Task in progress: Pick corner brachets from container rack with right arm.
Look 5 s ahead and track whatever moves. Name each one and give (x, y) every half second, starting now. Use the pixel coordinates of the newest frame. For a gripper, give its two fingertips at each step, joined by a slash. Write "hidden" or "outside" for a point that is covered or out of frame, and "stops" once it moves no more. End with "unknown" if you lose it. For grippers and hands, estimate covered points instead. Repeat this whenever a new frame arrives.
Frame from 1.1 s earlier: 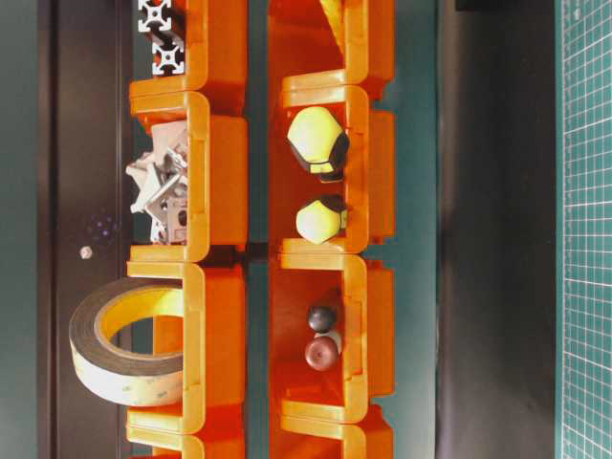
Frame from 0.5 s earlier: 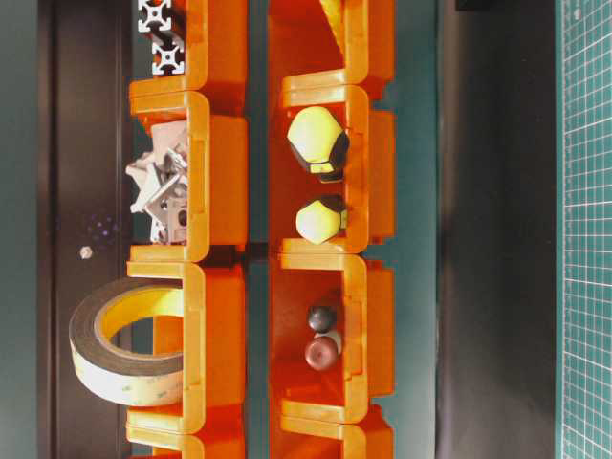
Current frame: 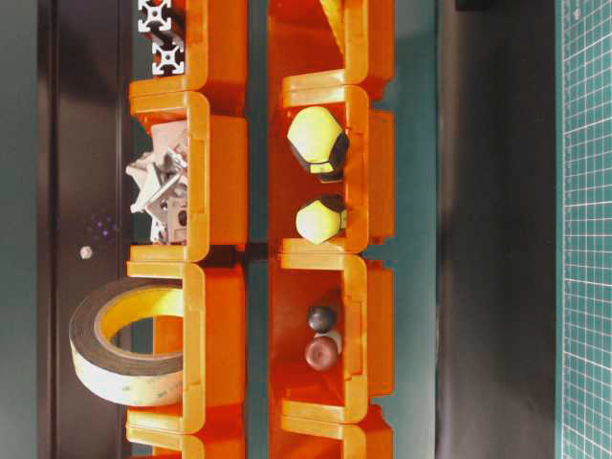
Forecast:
silver corner bracket: (146, 185) (146, 185) (146, 185) (147, 185) (151, 185) (155, 186) (156, 187) (122, 184) (66, 188) hidden (143, 49)
black robot gripper: outside outside outside (91, 193)/(93, 185) (126, 192)/(129, 182) (162, 191)/(165, 179) (167, 192)/(171, 181) (135, 191)/(140, 182) (76, 198)/(81, 189) outside (140, 55)/(148, 47)

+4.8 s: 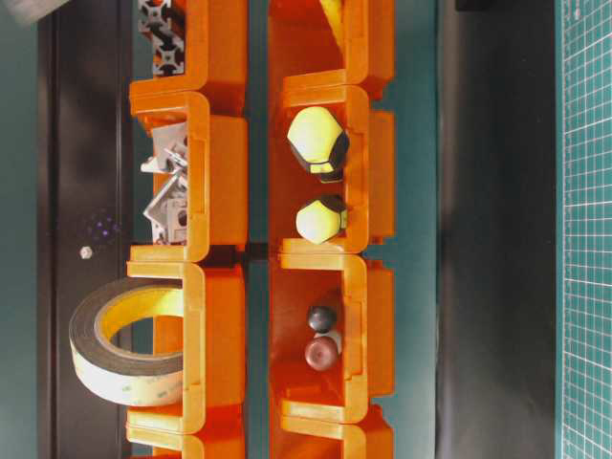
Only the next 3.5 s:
silver corner bracket: (29, 3) (352, 134) (555, 232) (592, 256) hidden hidden hidden hidden
black robot gripper: (24, 4)/(36, 0) (352, 150)/(353, 134) (561, 253)/(551, 231) (603, 274)/(592, 254) (610, 277)/(609, 264) (573, 258)/(567, 242) (307, 140)/(336, 78) outside

